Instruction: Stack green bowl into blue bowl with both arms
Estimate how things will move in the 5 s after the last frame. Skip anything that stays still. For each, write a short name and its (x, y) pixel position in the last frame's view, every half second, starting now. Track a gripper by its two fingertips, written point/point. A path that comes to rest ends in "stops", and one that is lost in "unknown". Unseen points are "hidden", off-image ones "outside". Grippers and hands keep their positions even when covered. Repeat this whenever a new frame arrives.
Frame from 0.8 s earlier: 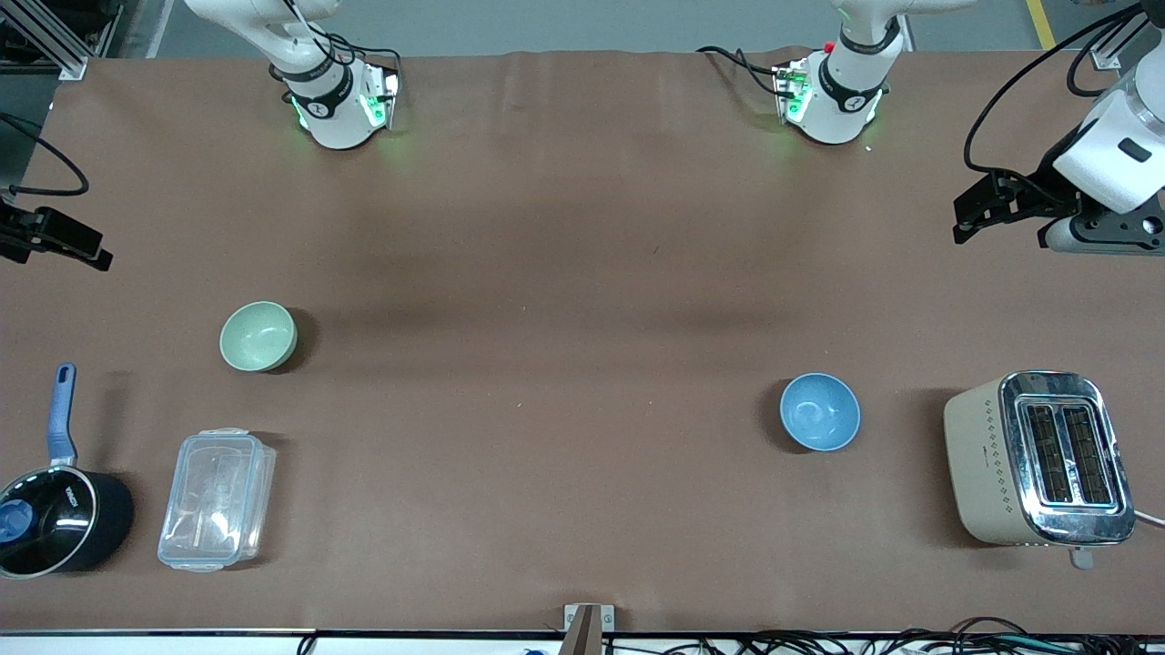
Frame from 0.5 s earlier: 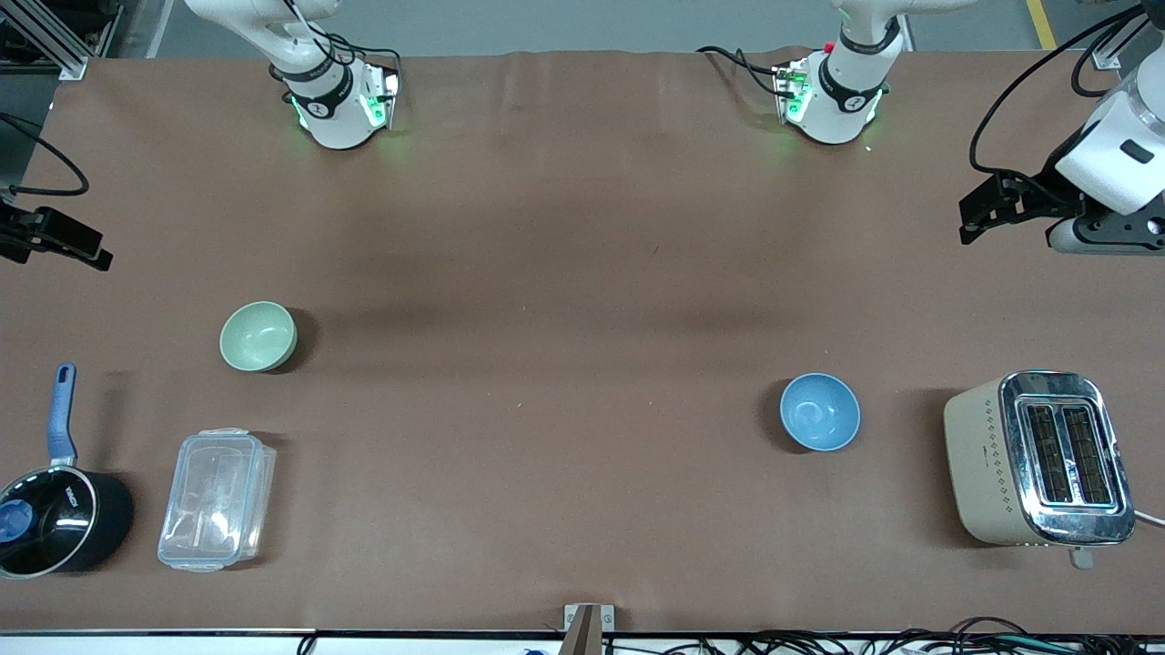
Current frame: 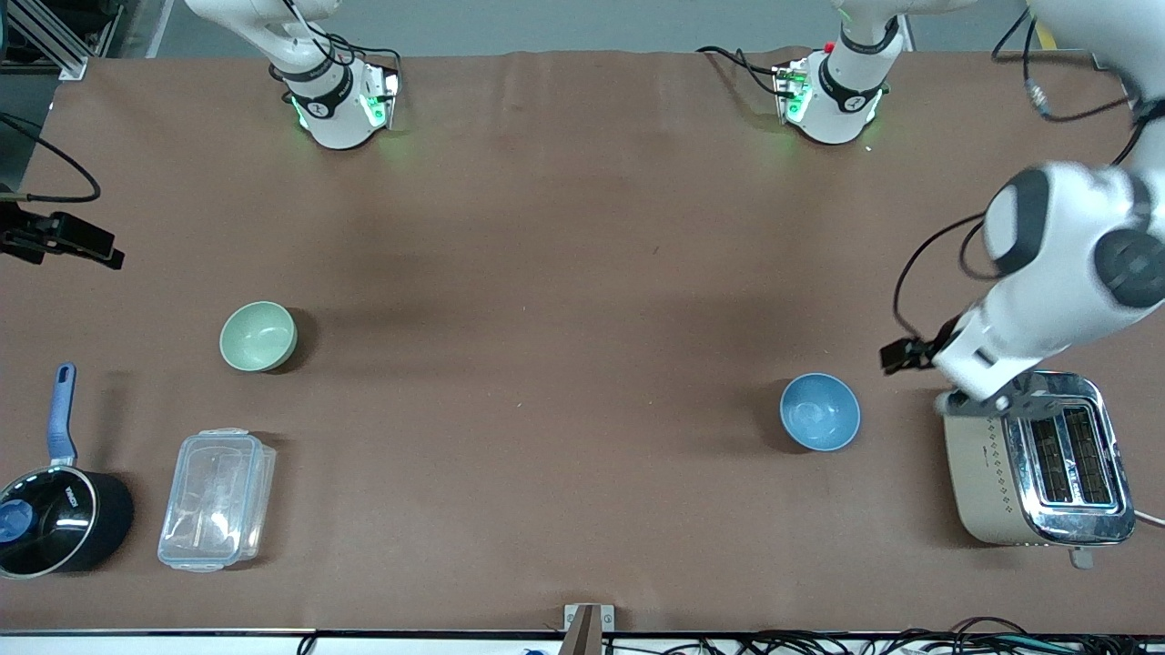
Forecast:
green bowl: (259, 337) (259, 337) (259, 337) (259, 337) (258, 331) (259, 324) (291, 329) (322, 335) (385, 338) (490, 332) (524, 332)
blue bowl: (819, 411) (819, 411) (819, 411) (817, 412) (752, 402) (657, 384) (618, 367) (580, 349) (552, 337) stops
robot's left gripper: (887, 370)/(948, 372) (841, 410)/(883, 410) (840, 410)/(868, 410) (845, 414)/(851, 414) (827, 419)/(830, 419) (685, 378)/(687, 378) (592, 332)/(594, 331) (577, 333)/(586, 332) (640, 383)/(688, 372) (813, 372)/(877, 350) (944, 303)/(1017, 294)
robot's right gripper: (46, 258)/(119, 263) (110, 313)/(169, 314) (173, 325)/(222, 326) (202, 329)/(239, 330) (227, 329)/(235, 330) (221, 322)/(223, 322) (172, 329)/(175, 329) (245, 334)/(248, 334) (350, 331)/(353, 332) (464, 320)/(466, 322) (503, 314)/(506, 315)

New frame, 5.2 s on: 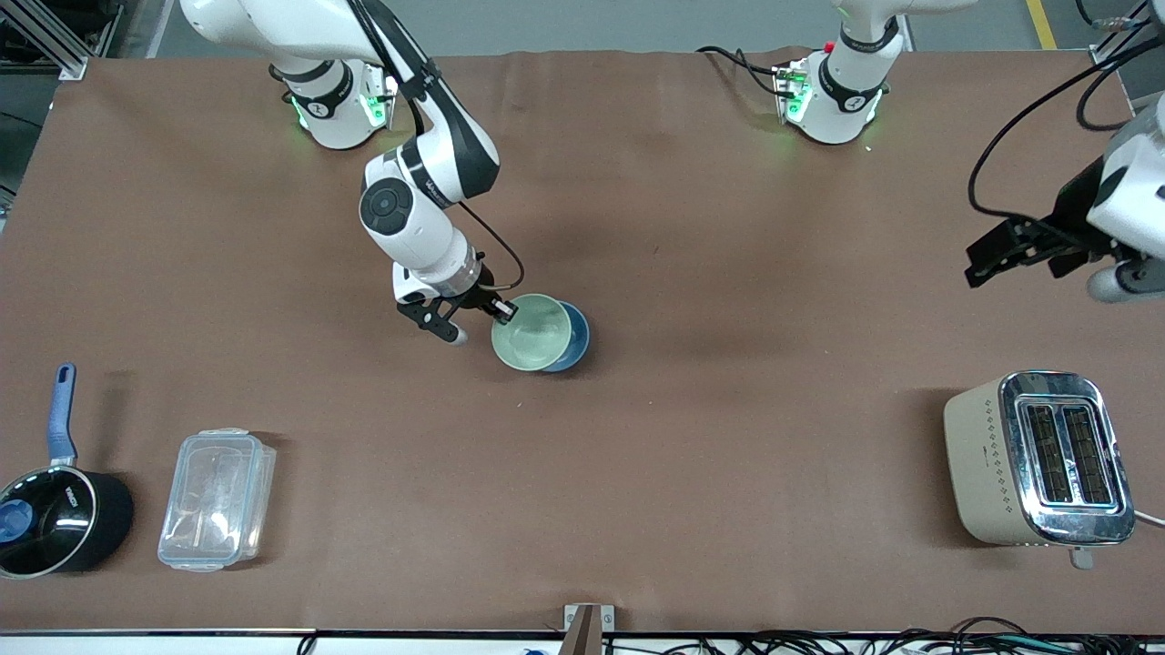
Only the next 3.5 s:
robot's left gripper: (973, 279)/(1049, 270) (979, 246)/(1060, 249) (981, 225)/(1061, 228) (977, 214)/(1057, 217) stops
robot's right gripper: (503, 318)/(505, 319) (506, 323)/(508, 324) (513, 318)/(518, 321) (492, 311)/(523, 329) (415, 315)/(458, 335) (243, 300)/(299, 313) (28, 238)/(97, 243) outside/(76, 201)

